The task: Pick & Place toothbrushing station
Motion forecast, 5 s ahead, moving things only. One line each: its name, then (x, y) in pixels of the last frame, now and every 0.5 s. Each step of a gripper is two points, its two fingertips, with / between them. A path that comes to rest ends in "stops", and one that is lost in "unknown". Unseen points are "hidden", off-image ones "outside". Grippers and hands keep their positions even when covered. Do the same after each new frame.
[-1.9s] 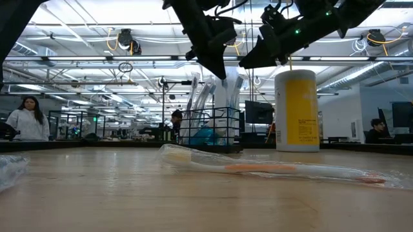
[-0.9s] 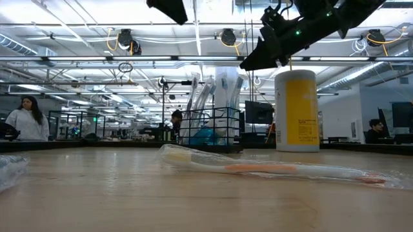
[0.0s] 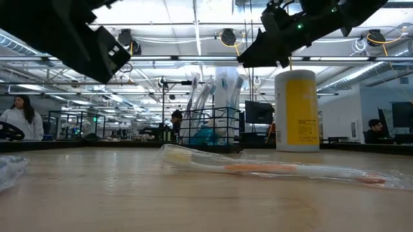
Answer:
wrapped blue and white toothbrush: (9, 171) (9, 171) (5, 168) (56, 107) (106, 46) (154, 23) (191, 11) (187, 6) (183, 3) (188, 8) (209, 18)
robot's left gripper: (109, 79)/(86, 66) (69, 142)/(26, 133) (17, 127)/outside outside (114, 90)/(108, 90) outside outside outside outside outside outside
robot's right gripper: (240, 60)/(245, 65) (246, 64)/(249, 71) (257, 70)/(258, 78) (256, 65)/(257, 74) (255, 60)/(255, 69) (256, 34)/(253, 46) outside/(234, 4) outside outside (197, 7)/(197, 7) (219, 24)/(219, 24)

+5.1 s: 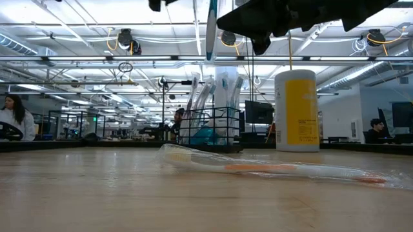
wrapped blue and white toothbrush: (212, 19) (214, 31) (208, 41) (197, 50) (193, 68) (190, 97) (190, 107) stops
robot's left gripper: outside outside outside (197, 17)/(197, 17) (194, 54)/(195, 53) (194, 85)/(194, 85) (192, 96)/(198, 96) (190, 62)/(200, 62) (206, 69)/(202, 57) (191, 140)/(179, 136) (189, 164)/(180, 169)
robot's right gripper: (219, 24)/(219, 24) (222, 41)/(222, 41) (224, 46)/(224, 47) (228, 67)/(229, 71) (239, 64)/(241, 69) (243, 69)/(244, 73) (243, 68)/(244, 72) (244, 70)/(245, 73) (244, 70)/(245, 73) (243, 68)/(245, 74) (246, 70)/(247, 76)

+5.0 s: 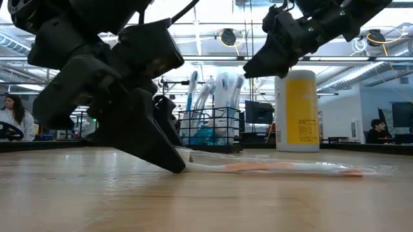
wrapped orange and white toothbrush: (267, 166) (275, 152) (249, 90) (237, 83) (237, 77) (236, 75) (237, 71) (244, 58) (261, 38) (270, 29) (247, 12)
robot's left gripper: (189, 164)/(180, 169) (194, 149)/(191, 151) (192, 85)/(190, 86) (193, 73)/(191, 77) (196, 64)/(193, 68) (194, 61)/(191, 67) (199, 52)/(197, 57) (202, 44)/(200, 53) (207, 26)/(208, 34) (208, 29)/(210, 37) (224, 35)/(228, 23)
robot's right gripper: (245, 69)/(246, 75) (247, 65)/(246, 73) (235, 69)/(232, 75) (232, 59)/(227, 75) (204, 64)/(202, 82) (200, 63)/(198, 69) (200, 63)/(200, 64) (204, 58)/(204, 59) (233, 23)/(232, 24) (257, 4)/(257, 5) outside

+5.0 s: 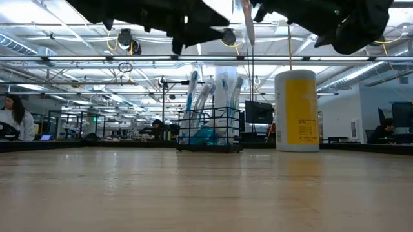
wrapped orange and white toothbrush: (247, 12) (229, 10) (218, 10) (212, 11) (209, 11) (207, 14) (204, 18) (203, 23) (207, 39) (227, 61) (226, 71)
robot's left gripper: (224, 35)/(228, 23) (228, 18)/(231, 5) (227, 24)/(228, 21) (225, 32)/(226, 31) (225, 31)/(225, 31) (224, 38)/(224, 37) (222, 45)/(222, 44) (219, 52)/(220, 51) (207, 71)/(212, 69) (200, 77)/(208, 77) (201, 77)/(208, 77)
robot's right gripper: outside outside outside outside outside outside outside/(197, 2) (197, 1)/(197, 1) (206, 21)/(206, 22) (226, 51)/(227, 52) (227, 50)/(227, 51)

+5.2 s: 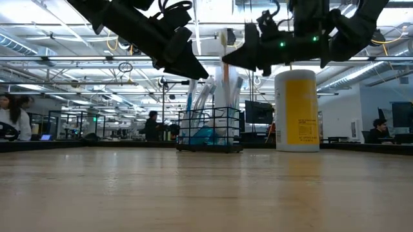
wrapped orange and white toothbrush: (226, 75) (225, 88) (227, 97) (226, 100) (229, 102) stops
robot's left gripper: (201, 77)/(208, 76) (201, 77)/(208, 77) (201, 77)/(208, 77) (201, 77)/(208, 76) (201, 77)/(208, 76) (201, 77)/(208, 77) (201, 77)/(208, 76) (204, 76)/(211, 73) (207, 75)/(213, 70) (208, 75)/(213, 69) (206, 78)/(211, 72)
robot's right gripper: (224, 59)/(225, 59) (225, 75)/(226, 76) (228, 89)/(229, 89) (230, 98)/(231, 98) (230, 98)/(231, 99) (229, 89)/(234, 91) (234, 75)/(239, 77) (356, 73)/(333, 96) outside/(331, 9) outside outside

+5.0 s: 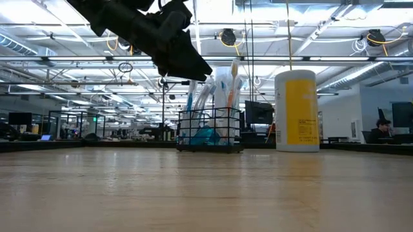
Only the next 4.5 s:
wrapped light blue toothbrush: hidden hidden hidden (282, 106) (232, 97) (231, 105) (229, 114) (218, 89) (197, 46) (201, 55)
robot's left gripper: (206, 78)/(211, 72) (208, 75)/(211, 66) (222, 31)/(220, 6) (235, 65)/(243, 31) (247, 102)/(258, 75) (252, 93)/(254, 85) (252, 93)/(254, 87) (244, 76)/(245, 72) (196, 19)/(198, 18) (209, 51)/(210, 51)
robot's right gripper: outside outside outside (269, 88)/(268, 87) (248, 81)/(247, 80) (248, 82)/(246, 79) (252, 85)/(243, 76) (277, 85)/(264, 72) (284, 54)/(275, 47) (282, 43)/(280, 35)

